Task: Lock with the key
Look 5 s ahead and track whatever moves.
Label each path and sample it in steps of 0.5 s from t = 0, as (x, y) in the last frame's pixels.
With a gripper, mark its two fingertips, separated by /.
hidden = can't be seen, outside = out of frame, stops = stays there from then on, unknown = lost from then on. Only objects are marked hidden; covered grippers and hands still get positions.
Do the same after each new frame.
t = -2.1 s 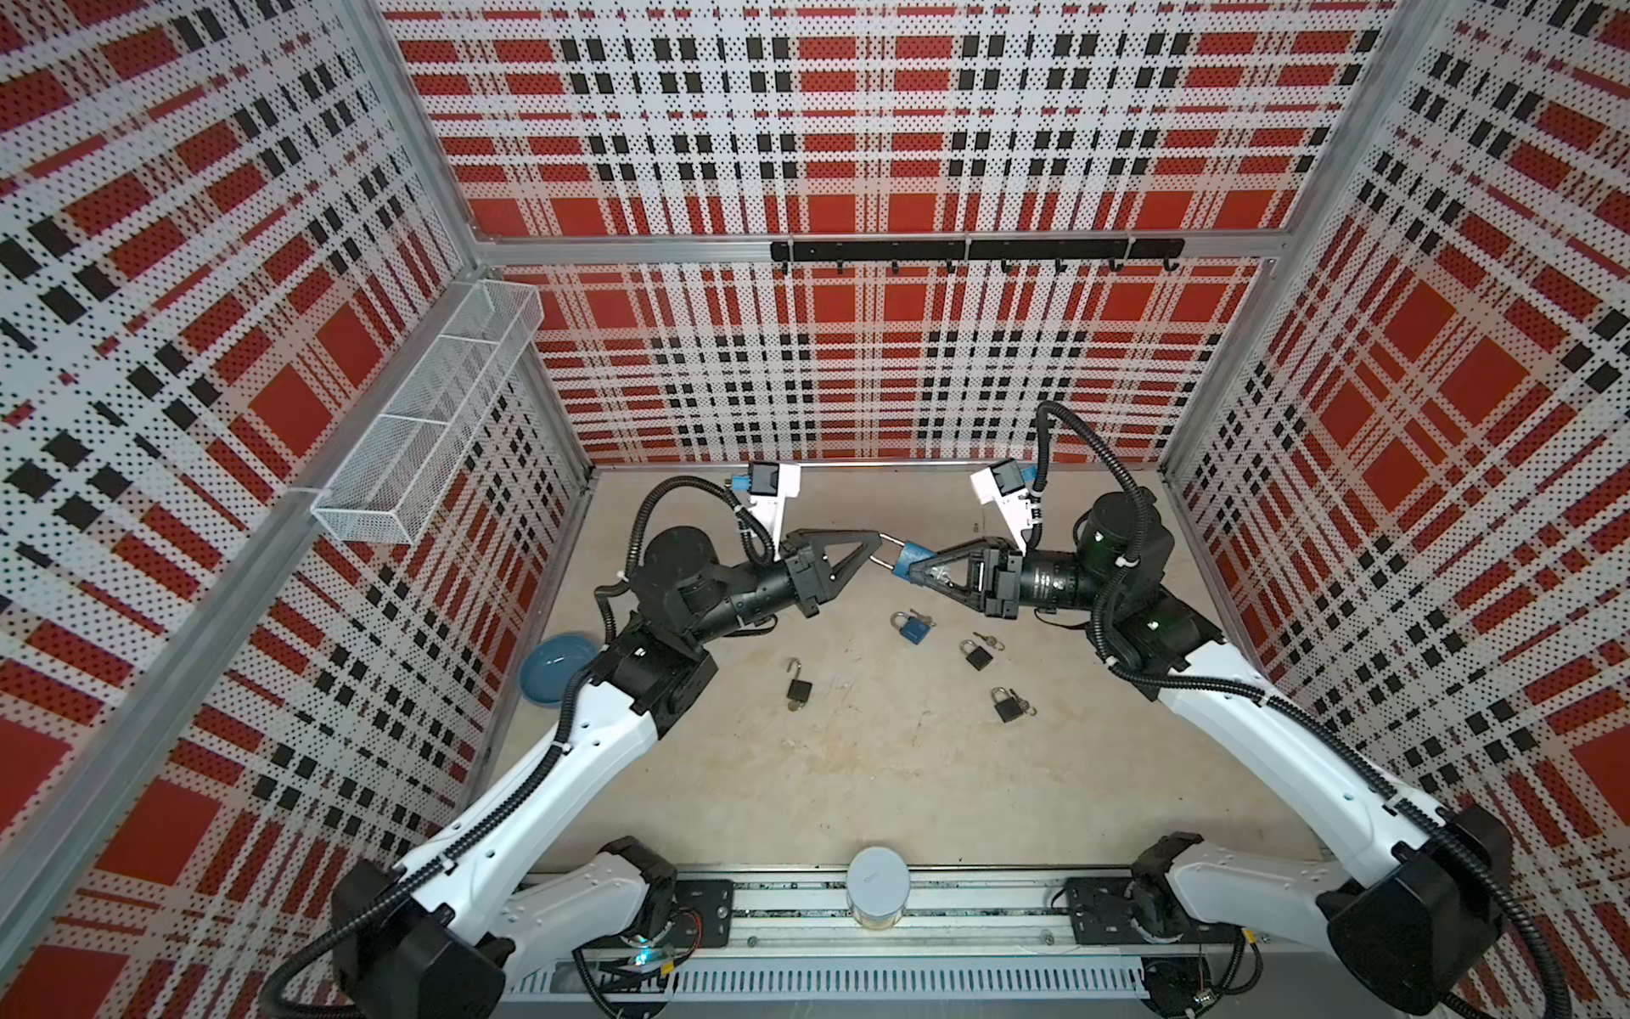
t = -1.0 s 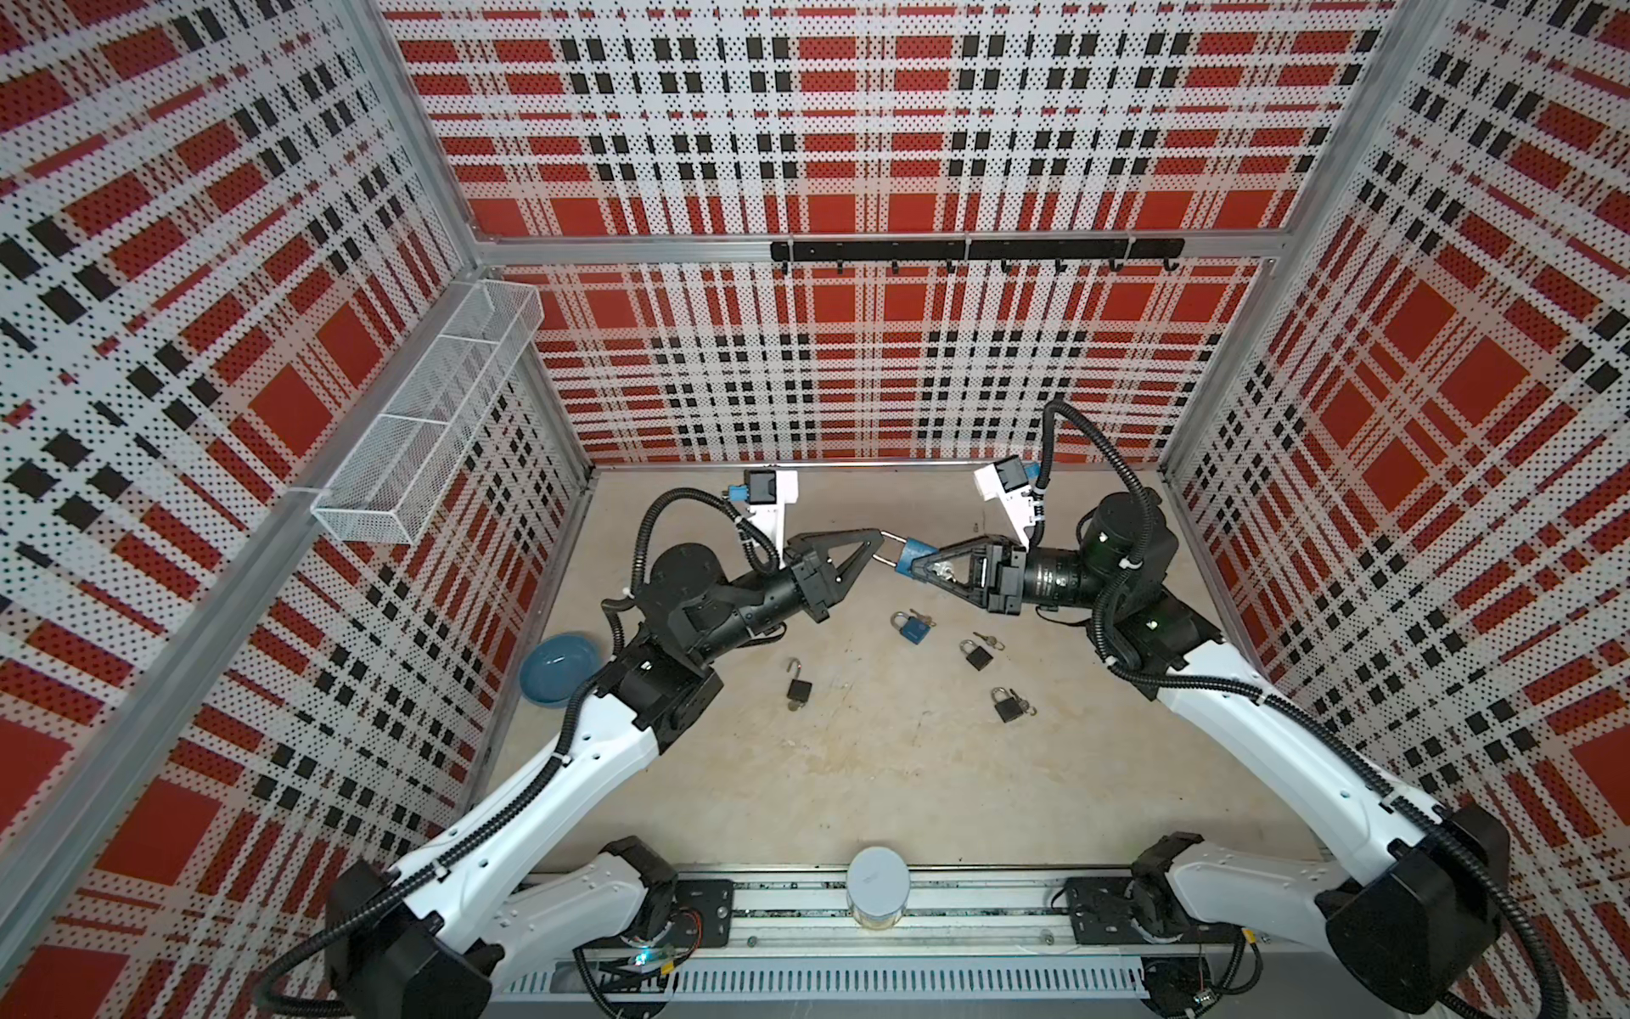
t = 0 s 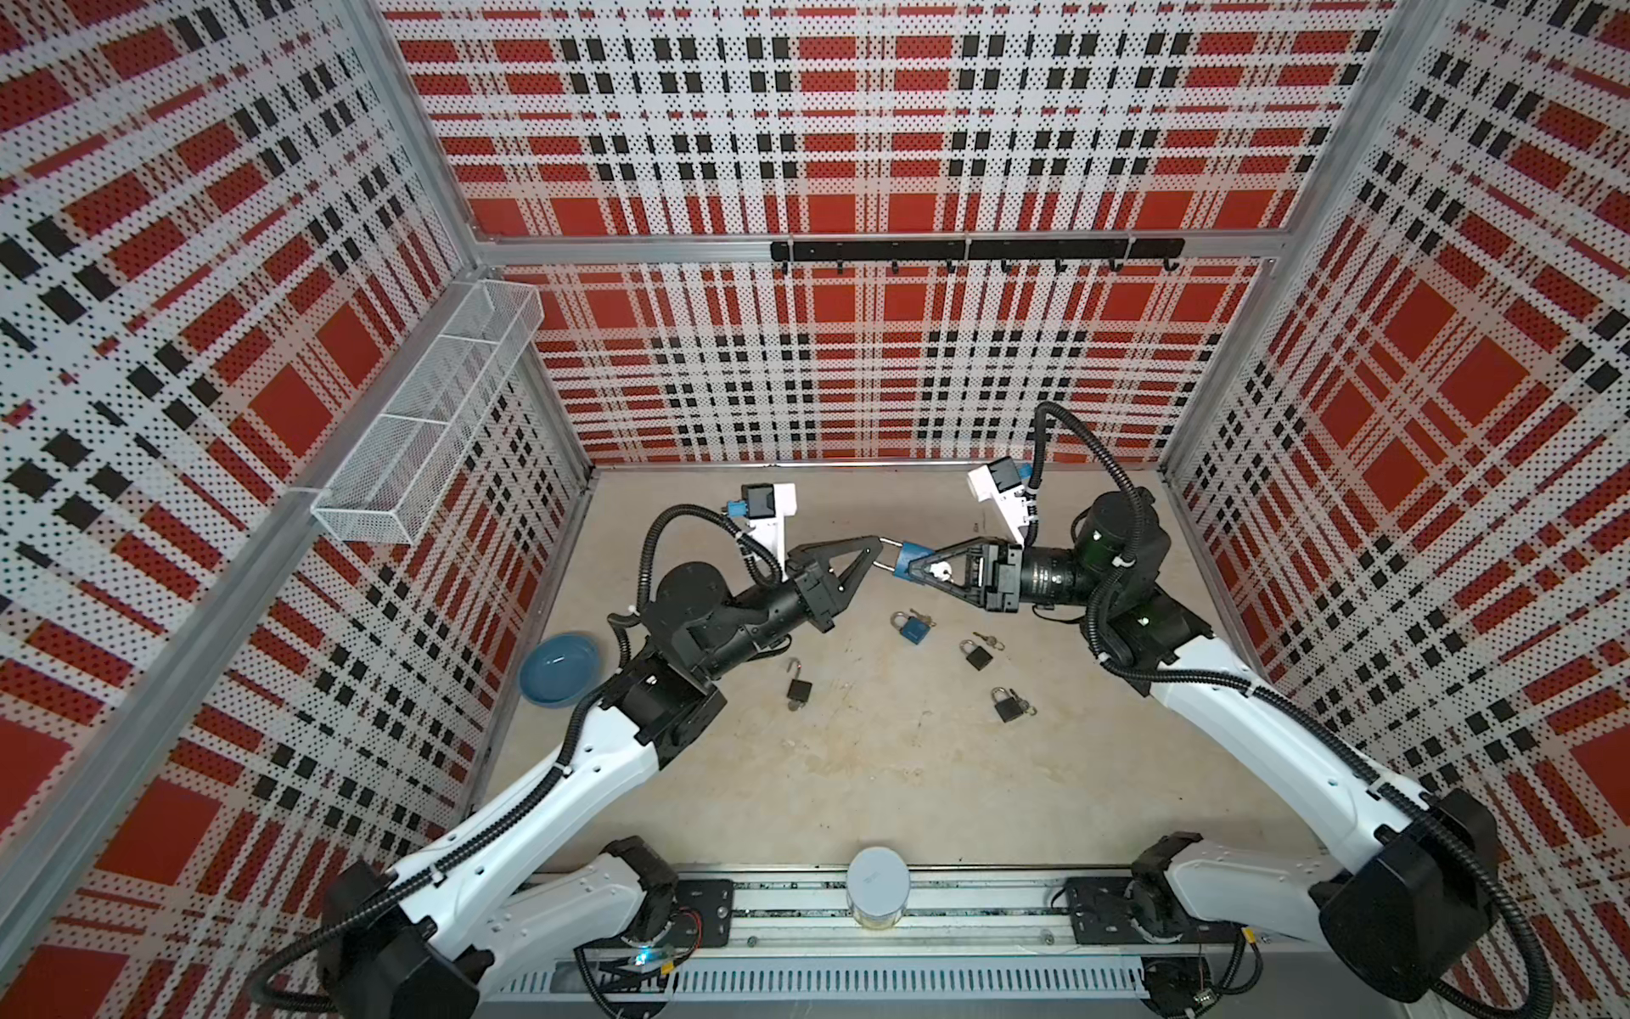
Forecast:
blue padlock: (902, 555) (905, 555) (905, 557) (896, 563) (888, 569) (882, 570) (864, 558) (869, 558) (873, 558) (871, 570) (867, 585)
silver key: (940, 568) (941, 567) (940, 567) (931, 573) (924, 579) (914, 577) (895, 564) (900, 568) (906, 568) (922, 566) (942, 563)
robot's left gripper: (884, 550)/(886, 550) (895, 553)/(897, 554) (893, 551)/(895, 552) (875, 560)/(879, 560) (879, 565)/(880, 565) (865, 563)/(866, 563) (845, 552)/(846, 552) (859, 555)/(860, 555) (861, 553)/(862, 553) (857, 550)/(858, 550) (819, 530)/(819, 529)

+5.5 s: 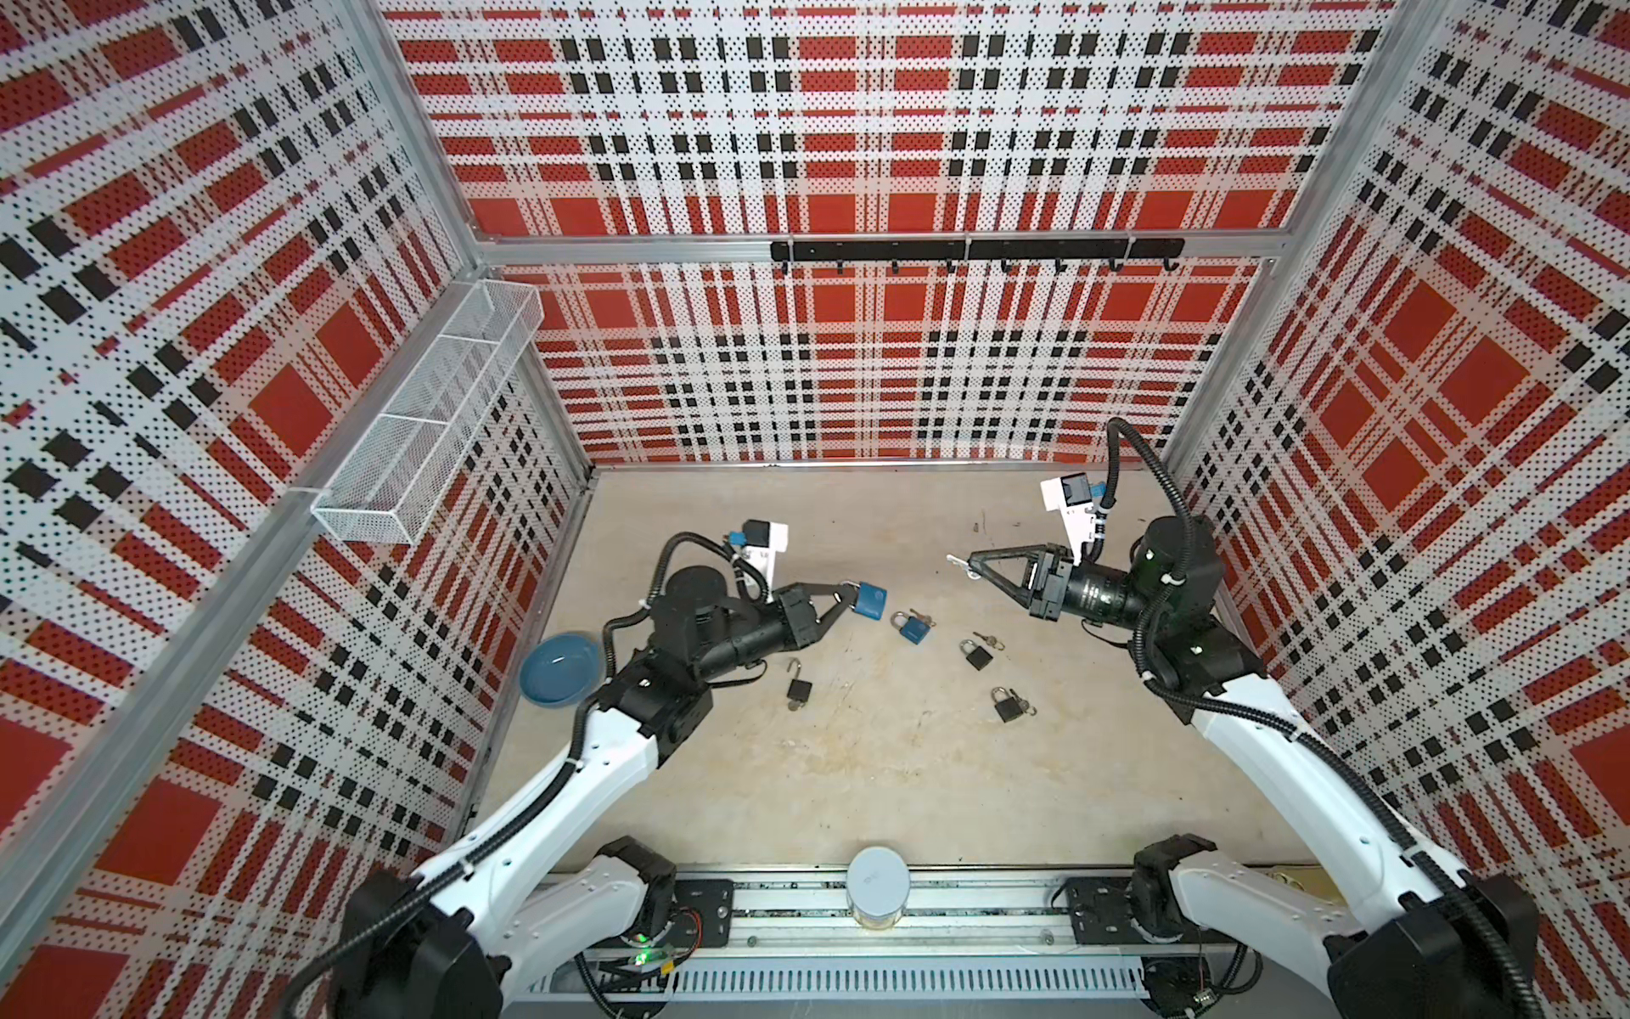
blue padlock: (863, 599) (889, 657) (902, 699) stops
silver key: (960, 560) (975, 571) (981, 582) (984, 590) (988, 598) (969, 613) (944, 678) (930, 691) (925, 702) (927, 703) hidden
robot's left gripper: (854, 597)/(856, 596) (896, 694)/(898, 694) (905, 703)/(908, 703) (901, 705)/(913, 705) (890, 688)/(906, 688) (848, 648)/(866, 646) (788, 619)/(809, 616) (784, 629)/(805, 624) (783, 631)/(804, 626) (781, 631)/(801, 626) (757, 651)/(779, 645)
robot's right gripper: (974, 559)/(974, 559) (993, 569)/(993, 569) (993, 577)/(993, 577) (992, 589)/(992, 589) (995, 600)/(995, 600) (978, 610)/(978, 610) (949, 682)/(949, 682) (925, 685)/(925, 685) (919, 696)/(919, 696) (919, 697)/(926, 696) (894, 675)/(908, 671)

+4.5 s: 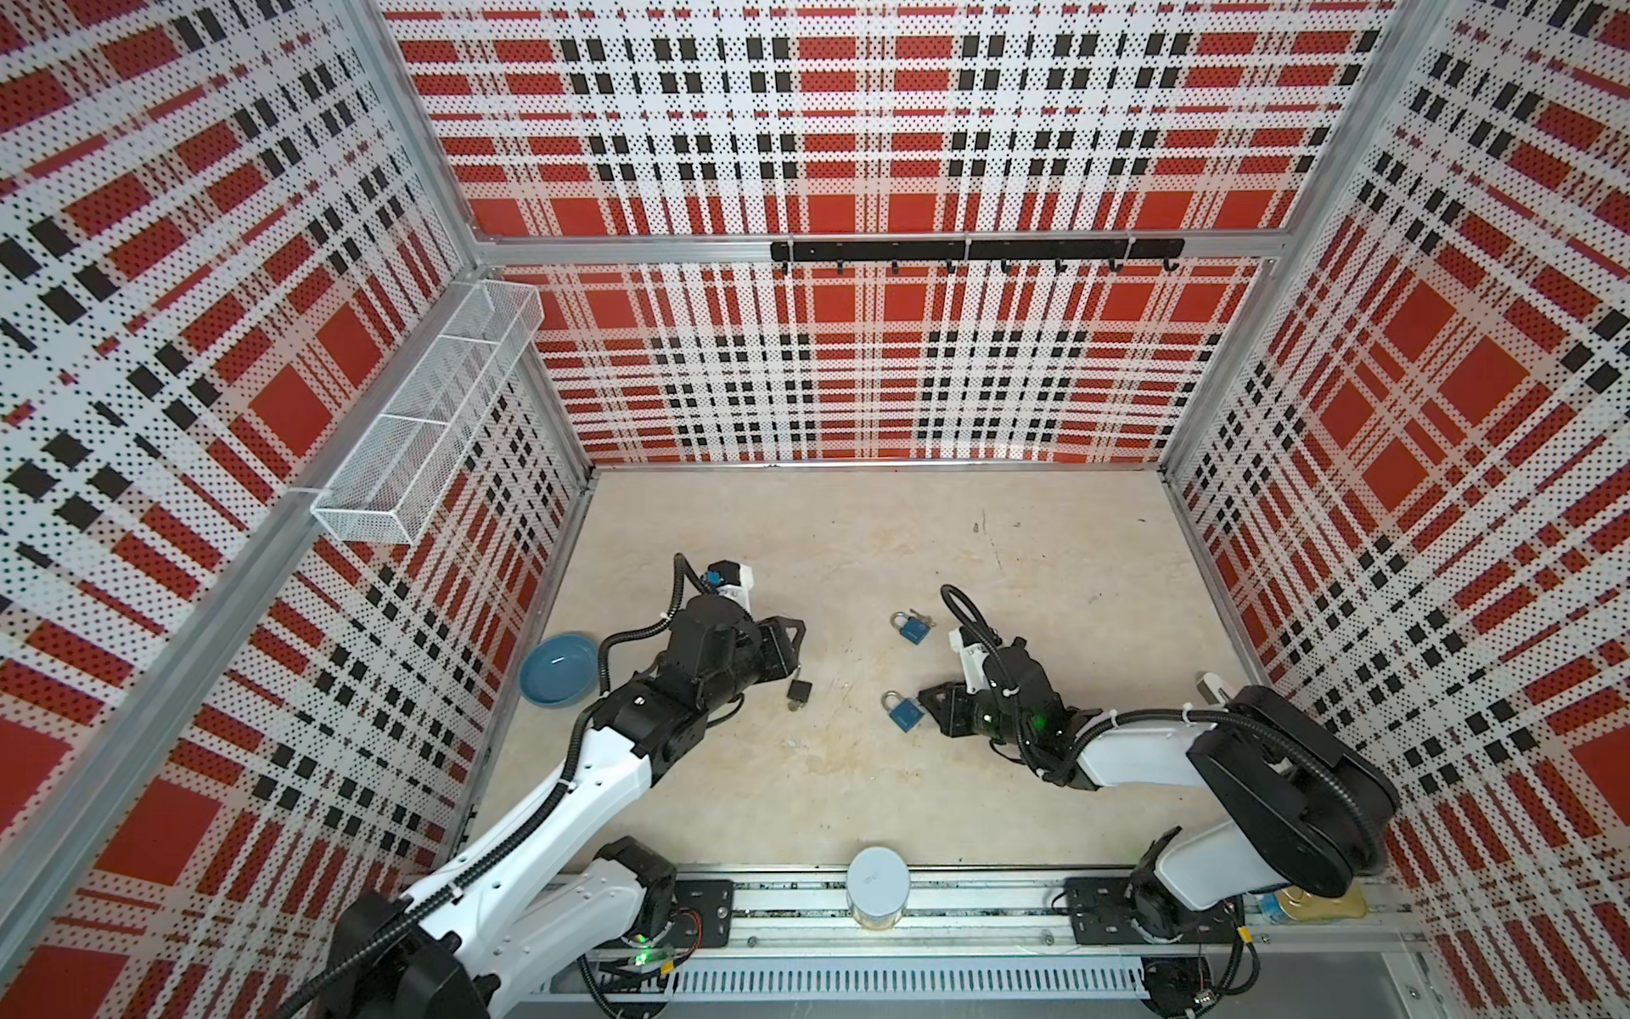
robot's left gripper: (780, 631)/(801, 626) (756, 655)/(778, 649) (693, 656)/(718, 644) (673, 657)/(697, 642) (682, 654)/(704, 639) stops
robot's right gripper: (920, 696)/(926, 695) (891, 674)/(905, 669) (816, 689)/(841, 679) (789, 699)/(818, 688) (789, 692)/(818, 682) (808, 688)/(837, 680) (825, 682)/(852, 667) (812, 695)/(830, 675) stops

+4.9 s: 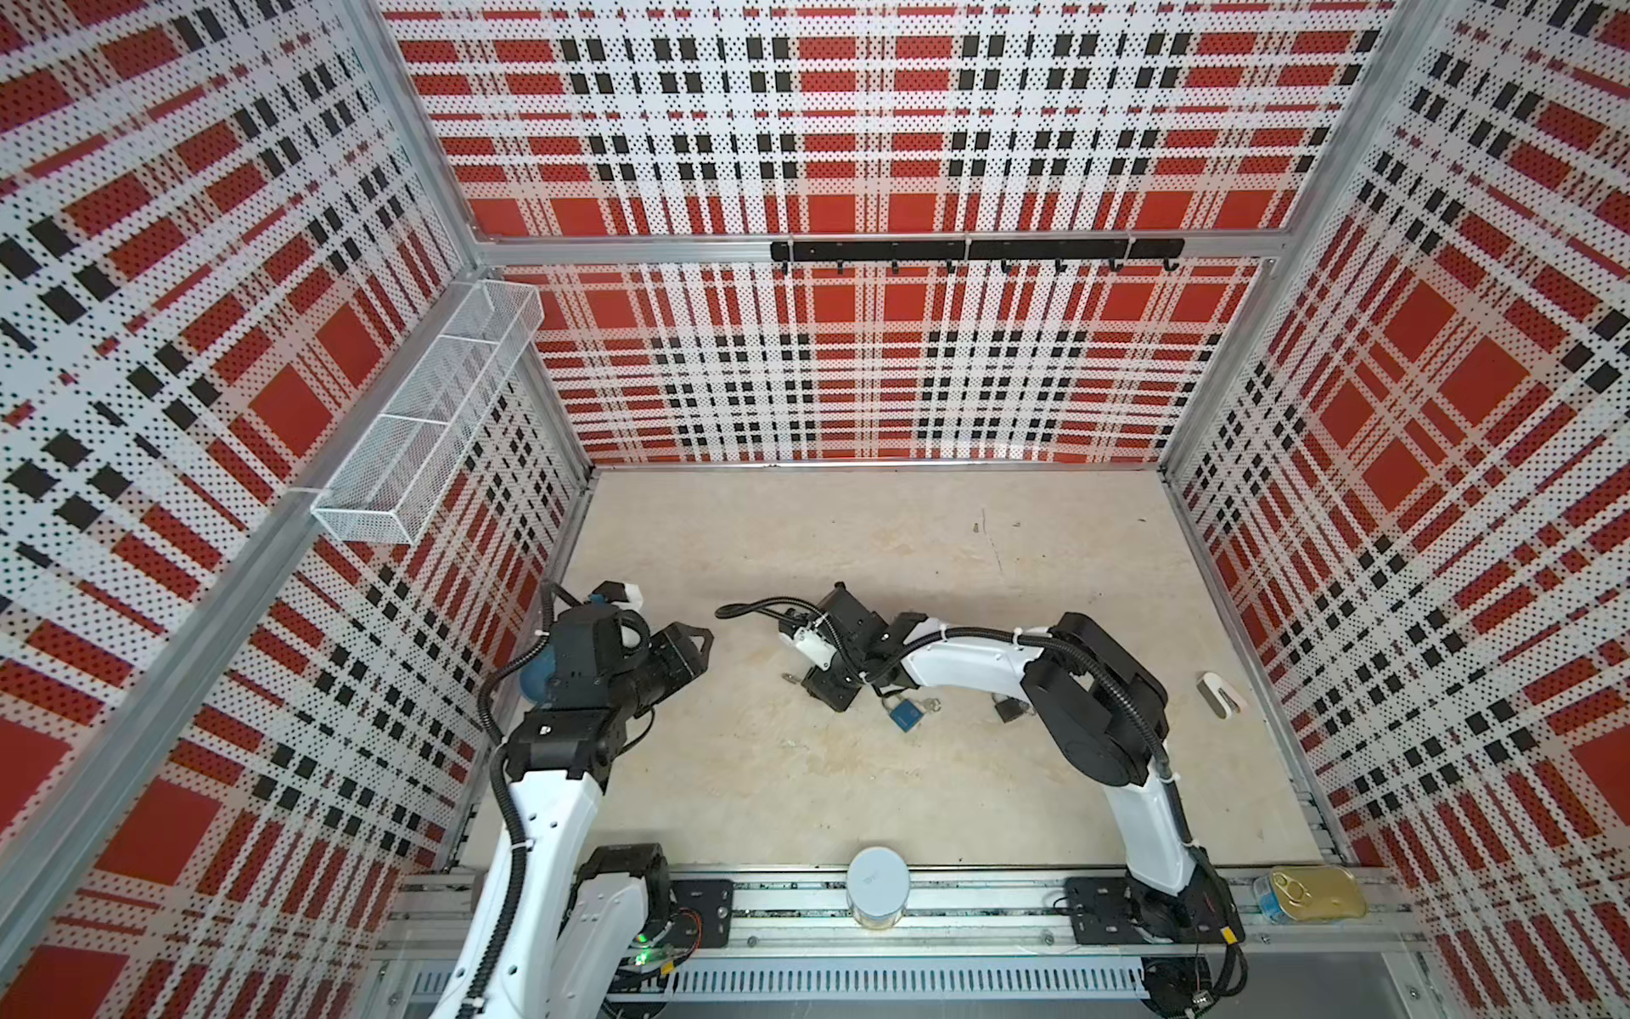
black padlock with key: (805, 683) (805, 681) (808, 679) (811, 662) (812, 647) (815, 647) (815, 647) (815, 647) (818, 645) (816, 638) (809, 626)
robot's left gripper: (687, 651)/(710, 636) (687, 651)/(709, 636) (694, 650)/(715, 636) (729, 663)/(747, 653) (775, 666)/(792, 655) (783, 652)/(799, 641) (799, 648)/(813, 639) (801, 645)/(812, 639) (805, 641)/(809, 639) (810, 637)/(811, 636) (796, 622)/(797, 621)
robot's right gripper: (811, 691)/(825, 671) (809, 687)/(819, 673) (815, 687)/(826, 674) (816, 670)/(827, 656) (819, 652)/(831, 637) (822, 656)/(834, 641) (822, 656)/(834, 641) (822, 655)/(834, 641) (823, 653)/(835, 638) (828, 652)/(840, 638) (850, 633)/(870, 615)

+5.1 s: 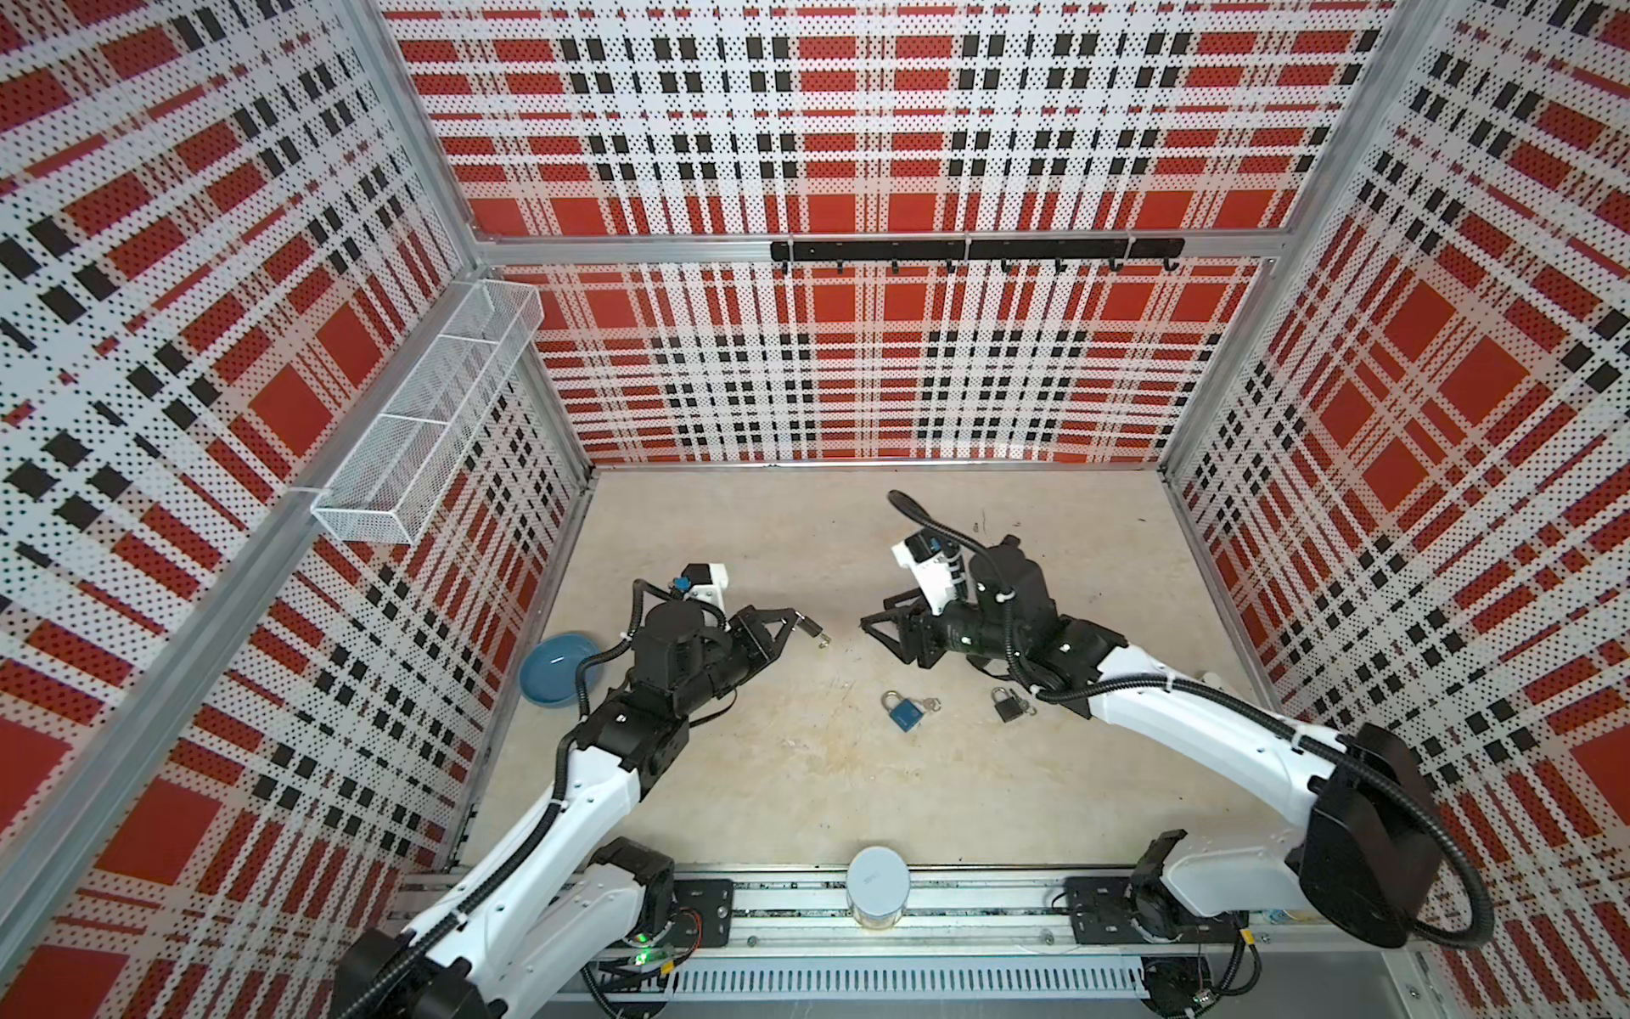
black padlock with key: (807, 624) (838, 591) (863, 586) (864, 586) (869, 585) (876, 583) (884, 581) (892, 616) stops
robot's left gripper: (794, 616)/(796, 616) (823, 582)/(824, 581) (849, 577)/(851, 576) (852, 575)/(853, 574) (852, 574)/(852, 573) (851, 571)/(852, 570) (801, 546)/(816, 539) (854, 590)/(869, 589) (874, 606)/(881, 607) stops
robot's right gripper: (863, 624)/(883, 607) (872, 615)/(888, 594) (873, 608)/(886, 587) (867, 598)/(877, 585) (866, 589)/(874, 578) (866, 588)/(869, 584) (889, 595)/(892, 591) (905, 631)/(907, 627) stops

